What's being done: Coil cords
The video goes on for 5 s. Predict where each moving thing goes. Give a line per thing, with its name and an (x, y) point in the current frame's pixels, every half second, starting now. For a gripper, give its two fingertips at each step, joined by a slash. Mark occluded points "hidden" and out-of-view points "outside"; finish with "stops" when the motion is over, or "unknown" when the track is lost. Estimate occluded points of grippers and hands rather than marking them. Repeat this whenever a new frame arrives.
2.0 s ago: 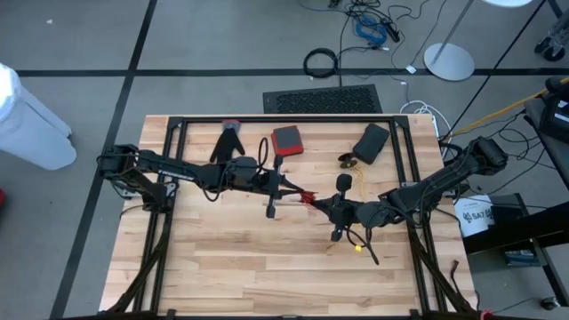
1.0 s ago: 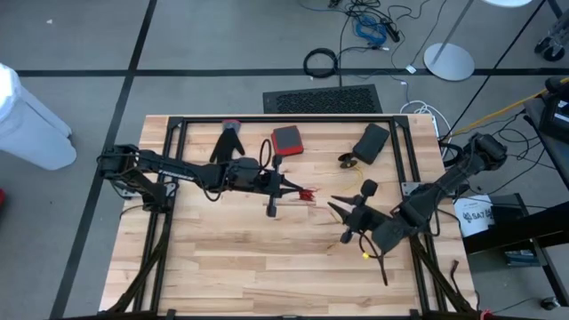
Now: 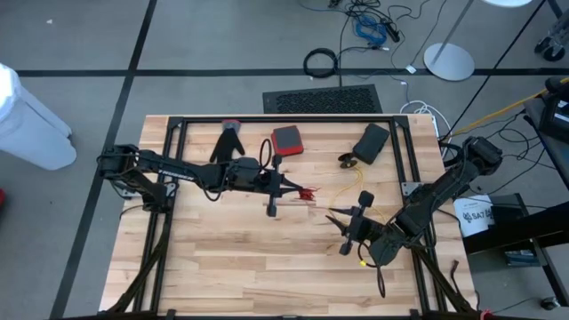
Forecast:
red wire spool: (307, 194) (307, 194) (307, 194) (307, 194) (305, 181) (303, 170) (302, 168) (300, 165) (298, 159) (296, 152) (298, 152)
thin red cord: (327, 216) (327, 216) (327, 216) (326, 213) (319, 207) (305, 202) (311, 196) (314, 198) (308, 204) (302, 210) (305, 205)
robot's left gripper: (302, 188)/(302, 188) (302, 188)/(302, 188) (302, 188)/(302, 188) (302, 188)/(302, 188) (301, 180)/(301, 180) (298, 163)/(298, 163) (298, 164)/(298, 164) (296, 163)/(296, 163) (294, 158)/(294, 158) (292, 151)/(292, 151) (295, 149)/(295, 149)
robot's right gripper: (328, 215)/(330, 209) (326, 217)/(330, 207) (319, 198)/(323, 189) (319, 188)/(322, 184) (319, 189)/(319, 189) (299, 205)/(299, 205) (313, 191)/(313, 191) (323, 192)/(323, 192) (313, 218)/(313, 218) (302, 232)/(302, 232) (310, 224)/(310, 223)

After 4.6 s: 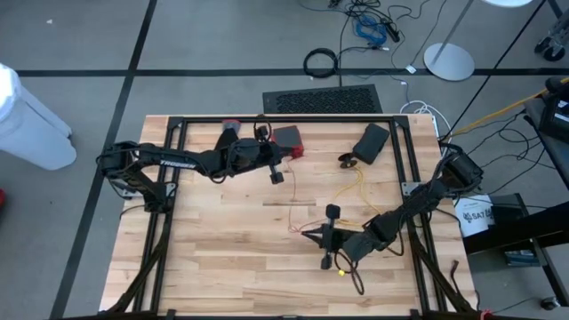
red wire spool: (296, 151) (299, 152) (301, 154) (302, 158) (304, 163) (299, 160) (287, 153) (283, 155) (285, 158) (286, 154) (287, 151)
thin red cord: (300, 212) (306, 203) (310, 196) (311, 195) (312, 194) (310, 190) (304, 183) (301, 183) stops
robot's left gripper: (292, 148)/(292, 148) (295, 149)/(295, 149) (296, 151)/(296, 151) (299, 160)/(299, 160) (299, 161)/(299, 161) (297, 157)/(297, 157) (280, 147)/(280, 147) (279, 149)/(279, 149) (280, 154)/(280, 154) (278, 153)/(278, 153) (275, 147)/(275, 147)
robot's right gripper: (303, 233)/(303, 233) (311, 225)/(311, 223) (312, 222)/(317, 212) (303, 195)/(309, 188) (298, 184)/(304, 176) (290, 192)/(294, 183) (285, 176)/(289, 167) (286, 167)/(291, 159) (285, 165)/(290, 158) (290, 161)/(290, 161) (285, 168)/(285, 168)

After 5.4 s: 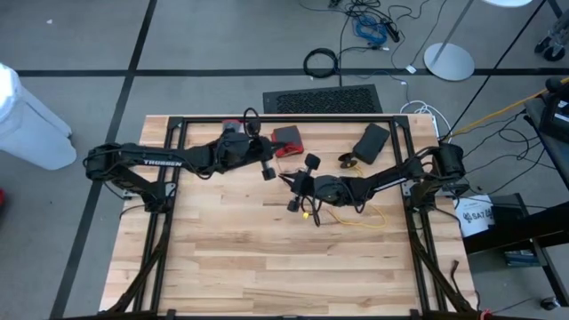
red wire spool: (288, 148) (279, 152) (270, 156) (278, 142) (290, 139) (280, 149) (278, 153) (279, 157) stops
thin red cord: (295, 182) (298, 180) (300, 178) (295, 181) (302, 185) (309, 181) (305, 185) (298, 190) stops
robot's left gripper: (285, 143)/(285, 143) (281, 143)/(281, 143) (267, 152)/(267, 152) (273, 136)/(273, 136) (284, 134)/(284, 134) (275, 144)/(275, 144) (273, 148)/(273, 148) (274, 152)/(274, 152) stops
robot's right gripper: (280, 174)/(280, 174) (301, 157)/(301, 157) (299, 161)/(299, 161) (286, 182)/(286, 182) (294, 170)/(294, 170) (315, 158)/(315, 158) (305, 178)/(309, 172) (283, 185)/(289, 174) (292, 196)/(296, 186) (303, 213)/(305, 203) (288, 180)/(292, 171)

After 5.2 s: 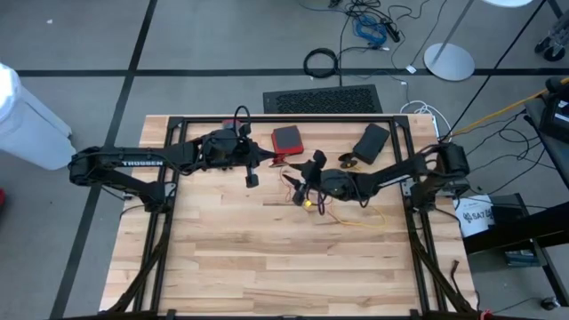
red wire spool: (278, 160) (277, 159) (275, 157) (274, 156) (279, 154) (285, 149) (269, 156) (275, 145) (280, 133) (277, 144) (273, 155)
robot's left gripper: (275, 154)/(275, 154) (275, 155)/(275, 155) (275, 156)/(275, 156) (269, 152)/(269, 152) (277, 150)/(277, 150) (281, 145)/(281, 145) (267, 151)/(267, 151) (269, 137)/(269, 137) (276, 128)/(276, 128) (280, 142)/(280, 142) (271, 155)/(271, 155)
robot's right gripper: (284, 174)/(289, 165) (282, 167)/(287, 159) (284, 160)/(286, 156) (287, 159)/(287, 159) (281, 171)/(281, 171) (291, 163)/(291, 163) (308, 151)/(308, 151) (291, 177)/(291, 177) (291, 180)/(291, 180) (311, 160)/(311, 160) (321, 165)/(321, 165)

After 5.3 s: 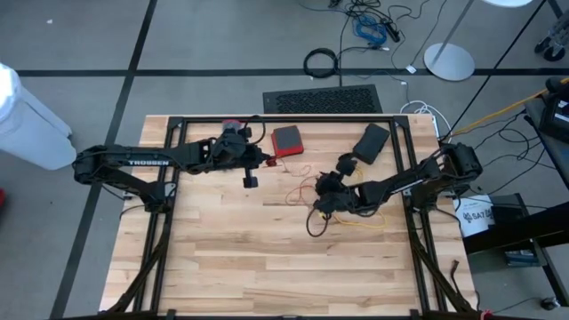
red wire spool: (271, 162) (276, 166) (276, 171) (276, 173) (276, 174) (275, 173) (272, 166) (284, 158) (279, 165) (285, 172) (291, 176)
robot's left gripper: (270, 156)/(270, 156) (273, 161)/(273, 161) (274, 165)/(274, 165) (274, 166)/(274, 166) (274, 168)/(274, 168) (273, 168)/(273, 168) (271, 161)/(271, 161) (283, 153)/(283, 153) (278, 160)/(278, 160) (283, 167)/(283, 167) (285, 169)/(286, 172)
robot's right gripper: (317, 177)/(320, 173) (296, 188)/(300, 179) (285, 184)/(288, 177) (282, 181)/(285, 173) (283, 176)/(285, 171) (286, 170)/(286, 170) (284, 173)/(284, 173) (278, 178)/(278, 178) (286, 182)/(286, 182) (292, 185)/(292, 185) (291, 186)/(291, 186)

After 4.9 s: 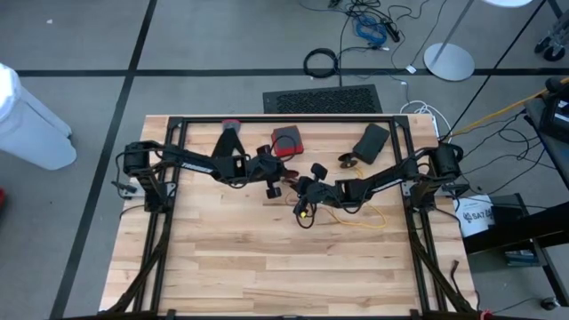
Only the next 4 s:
red wire spool: (290, 177) (294, 175) (299, 172) (301, 171) (303, 169) stops
robot's left gripper: (284, 168)/(285, 171) (290, 170)/(290, 173) (291, 173)/(292, 176) (296, 167)/(298, 173) (298, 165)/(299, 171) (304, 168)/(305, 174) (306, 168)/(307, 173) (305, 173)/(305, 173) (301, 166)/(301, 166)

